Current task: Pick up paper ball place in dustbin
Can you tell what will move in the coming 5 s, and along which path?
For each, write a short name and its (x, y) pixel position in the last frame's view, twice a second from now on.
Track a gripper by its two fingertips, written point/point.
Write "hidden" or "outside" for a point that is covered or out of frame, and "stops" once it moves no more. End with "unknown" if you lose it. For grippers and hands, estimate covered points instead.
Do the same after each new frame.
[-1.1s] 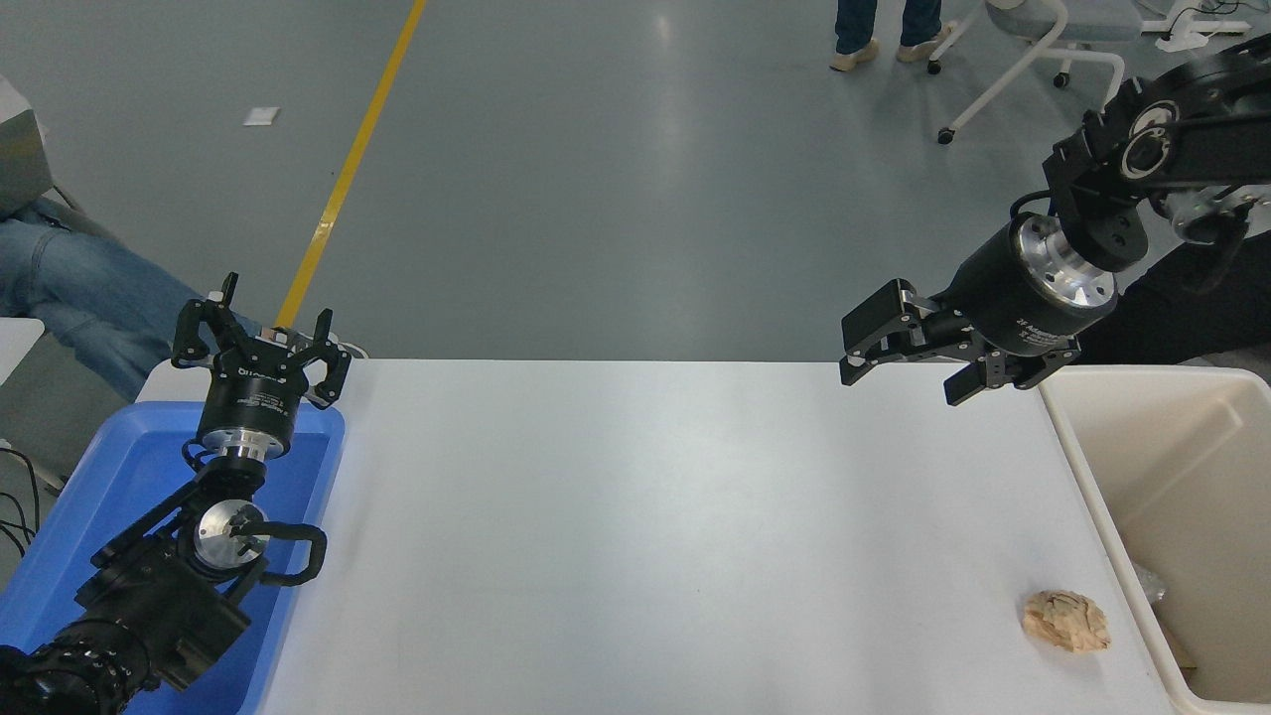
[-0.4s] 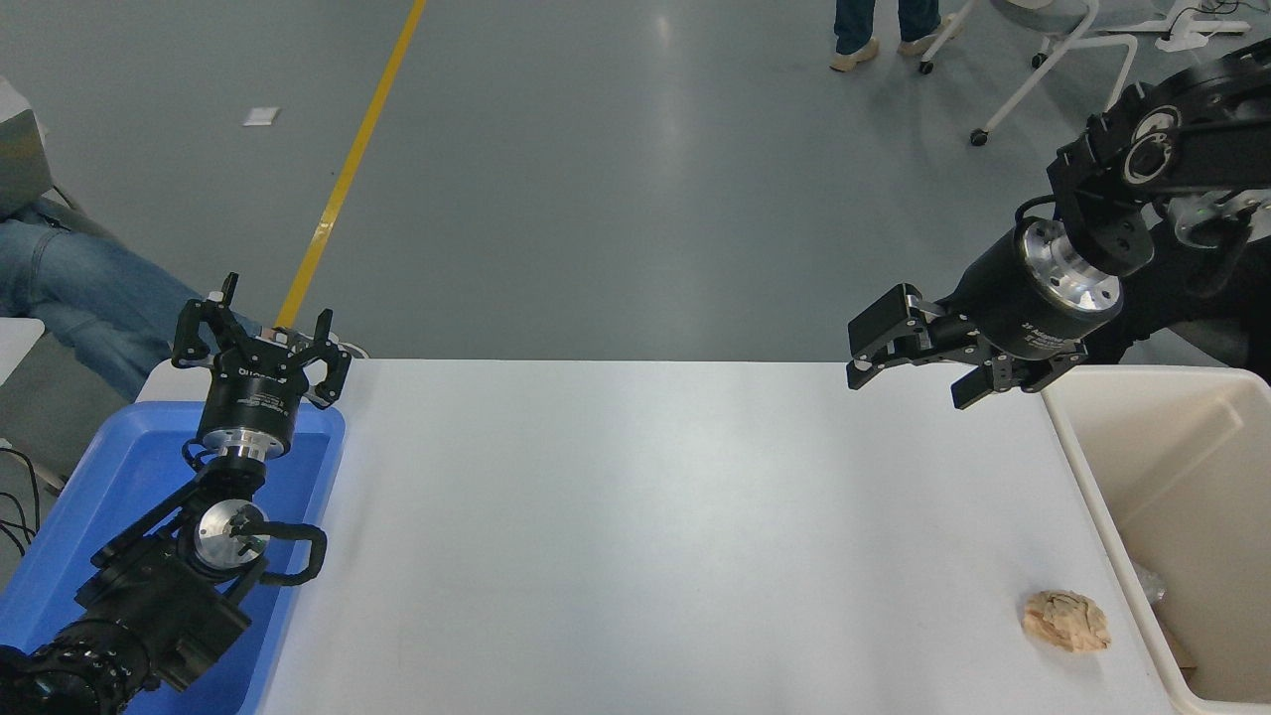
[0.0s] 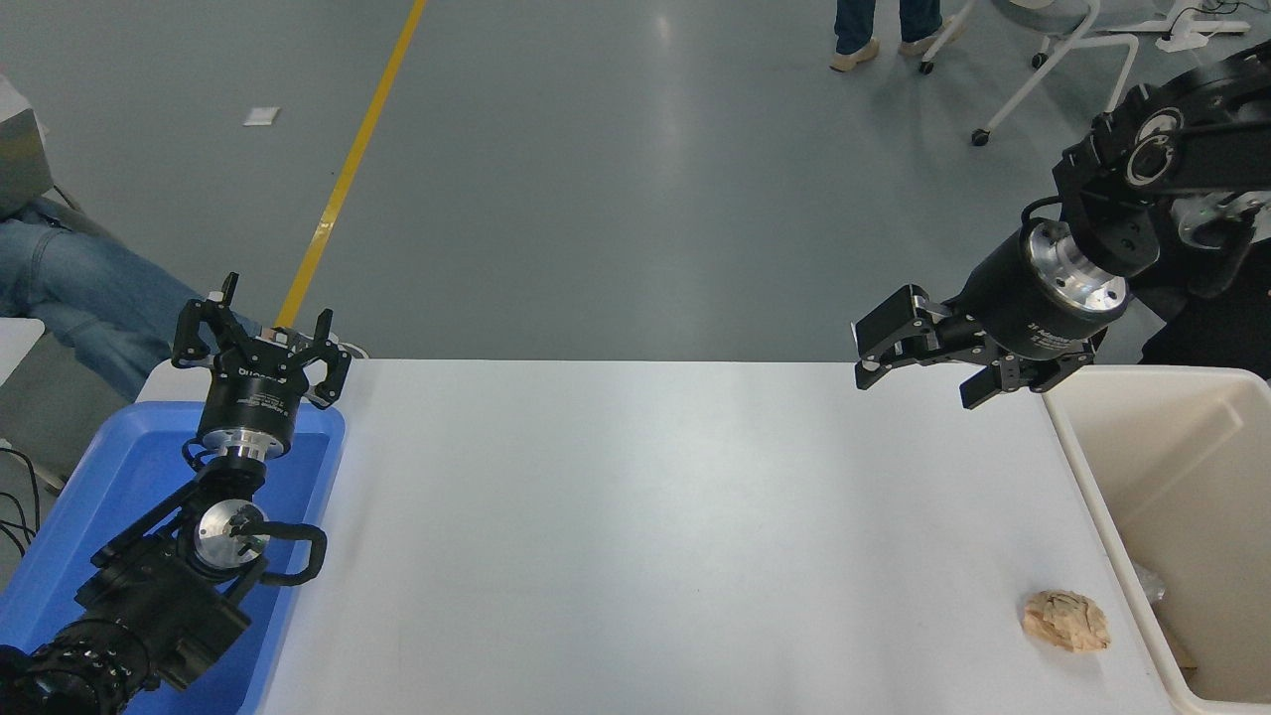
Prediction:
crumpled brown paper ball: (1066, 620) (1066, 620) (1066, 620) (1066, 620) (1066, 620) (1066, 620) (1066, 620) (1075, 621) (1092, 607) (1083, 497) (1083, 335)
robot's right gripper: (863, 375)/(960, 393) (889, 373)/(987, 393) (910, 348)/(1007, 374) (932, 376)/(1027, 403) (1007, 463)/(1102, 482) (1055, 531)/(1150, 558) (1043, 569)/(1131, 611) (1041, 591)/(1116, 630) (1105, 613)/(1105, 613) (1087, 515)/(1087, 515) (1078, 342)/(1078, 342)

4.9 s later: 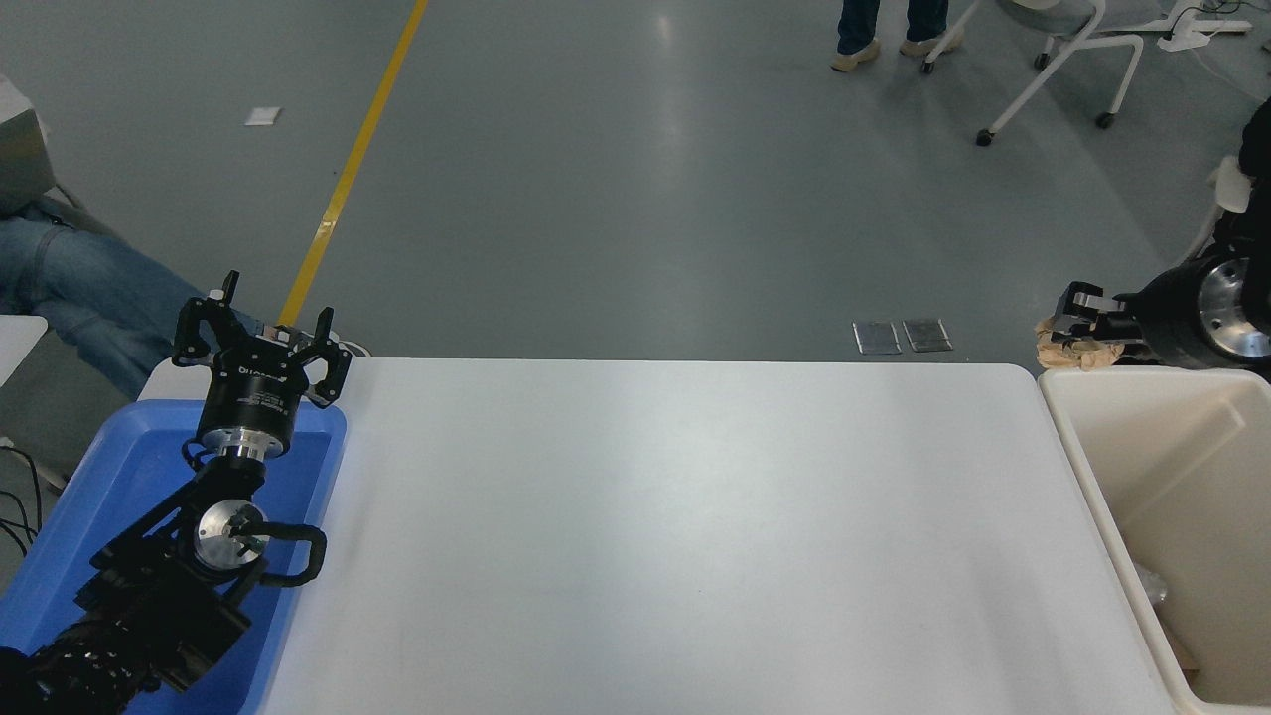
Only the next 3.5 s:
crumpled brown paper ball: (1078, 346) (1111, 280) (1189, 268) (1251, 361) (1255, 463) (1241, 505) hidden hidden
robot's right gripper: (1075, 369)/(1075, 369) (1110, 270)/(1110, 270) (1180, 252)/(1180, 252) (1261, 330)/(1261, 330) outside (1242, 468)/outside (1192, 385)/(1238, 456) (963, 278)/(1019, 330)

